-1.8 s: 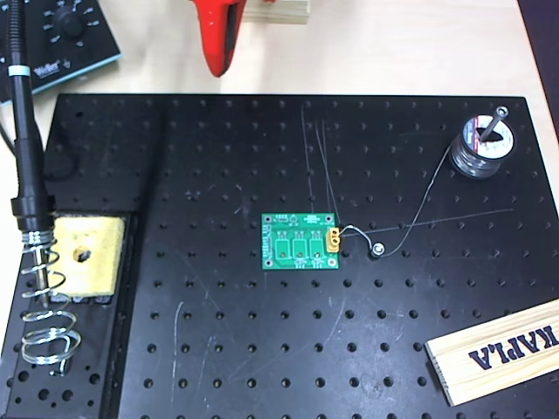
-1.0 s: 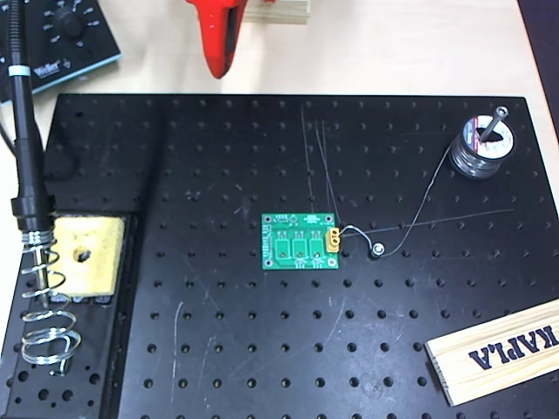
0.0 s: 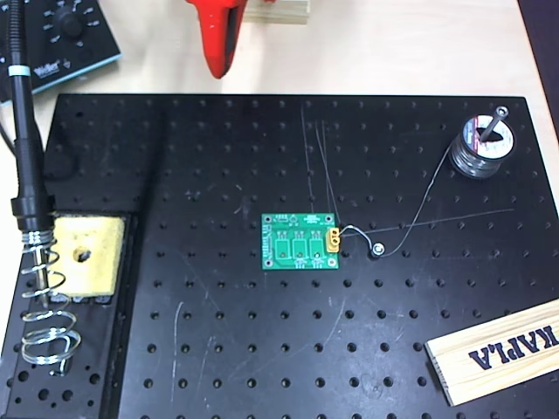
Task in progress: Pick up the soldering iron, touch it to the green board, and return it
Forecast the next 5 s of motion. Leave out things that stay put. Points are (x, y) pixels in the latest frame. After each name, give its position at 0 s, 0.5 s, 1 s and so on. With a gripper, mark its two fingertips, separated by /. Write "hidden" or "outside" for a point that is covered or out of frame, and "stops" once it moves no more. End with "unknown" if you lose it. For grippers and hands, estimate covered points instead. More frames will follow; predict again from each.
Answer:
black soldering iron: (29, 155) (29, 155) (29, 155) (29, 155) (29, 155) (24, 155) (18, 156) (13, 156) (9, 157) (10, 115) (3, 63)
gripper: (224, 78)/(224, 78) (224, 78)/(224, 78) (210, 58)/(210, 58) (166, 93)/(161, 120) (100, 152)/(72, 190) (39, 177)/(5, 208) (38, 167)/(20, 184) (32, 167)/(22, 175) (10, 178)/(4, 183) (18, 145)/(13, 149) outside

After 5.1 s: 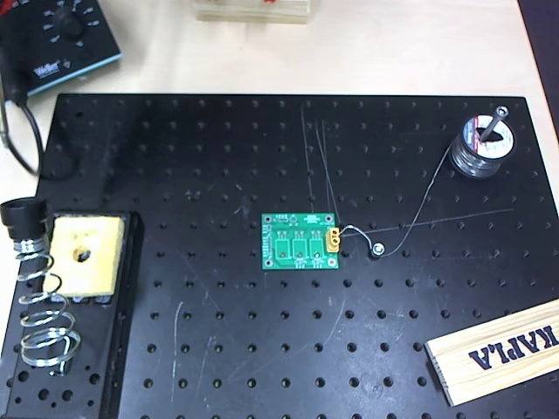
black soldering iron: (1, 52) (96, 19) (192, 74) (231, 102) (229, 123) (230, 139) (230, 145) (230, 146) (230, 146) (213, 139) (193, 130)
gripper: outside (94, 25)/(90, 26) (234, 112)/(233, 116) (257, 123)/(257, 127) (256, 149)/(255, 153) (256, 163)/(256, 168) (257, 170)/(257, 175) (257, 170)/(257, 175) (257, 170)/(257, 175) (257, 169)/(257, 174) (223, 156)/(222, 160)

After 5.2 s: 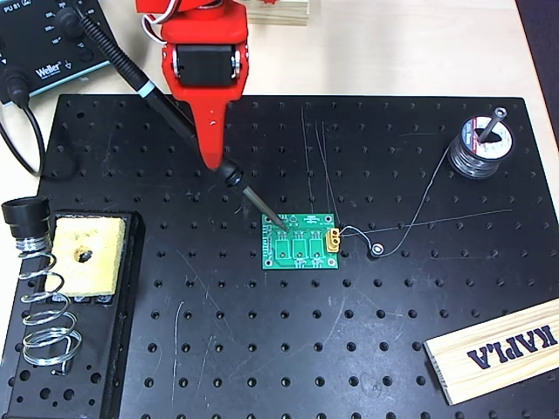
black soldering iron: (184, 127) (205, 151) (219, 166) (221, 168) (222, 169) (222, 169) (222, 169) (192, 158) (162, 147) (100, 118) (17, 78)
gripper: (212, 154)/(211, 158) (233, 190)/(233, 195) (250, 191)/(250, 196) (253, 187)/(253, 192) (253, 187)/(253, 192) (252, 188)/(252, 193) (252, 188)/(252, 193) (251, 187)/(251, 192) (241, 185)/(241, 190) (78, 123)/(73, 126) outside

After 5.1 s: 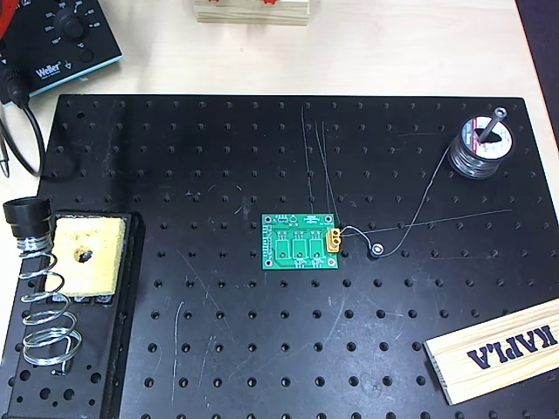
black soldering iron: (0, 70) (1, 74) (13, 105) (18, 132) (30, 137) (45, 127) (42, 127) (40, 127) (40, 128) (23, 131) (16, 135)
gripper: outside outside (20, 130)/(11, 133) (74, 170)/(67, 174) (142, 228)/(133, 235) (171, 238)/(158, 250) (59, 151)/(14, 167) (57, 137)/(17, 149) (60, 116)/(26, 125) (38, 118)/(34, 119) (19, 124)/(16, 125)

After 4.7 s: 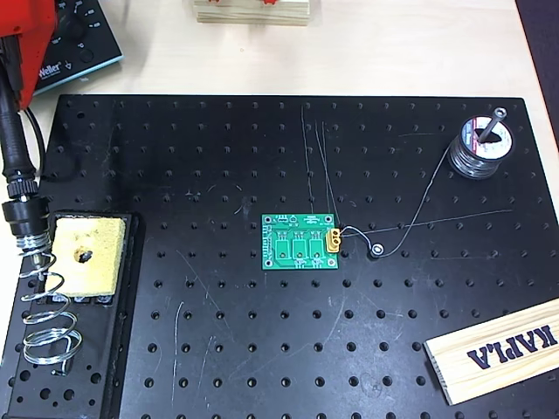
black soldering iron: (12, 133) (18, 137) (24, 141) (16, 155) (24, 157) (28, 155) stops
gripper: (23, 126)/(20, 127) (19, 122)/(17, 123) (27, 123)/(24, 123) (49, 155)/(46, 155) (73, 207)/(48, 220) (173, 187)/(165, 193) (209, 106)/(209, 106) (221, 79)/(221, 79) (234, 80)/(234, 80) (240, 80)/(240, 80) (240, 80)/(240, 80)

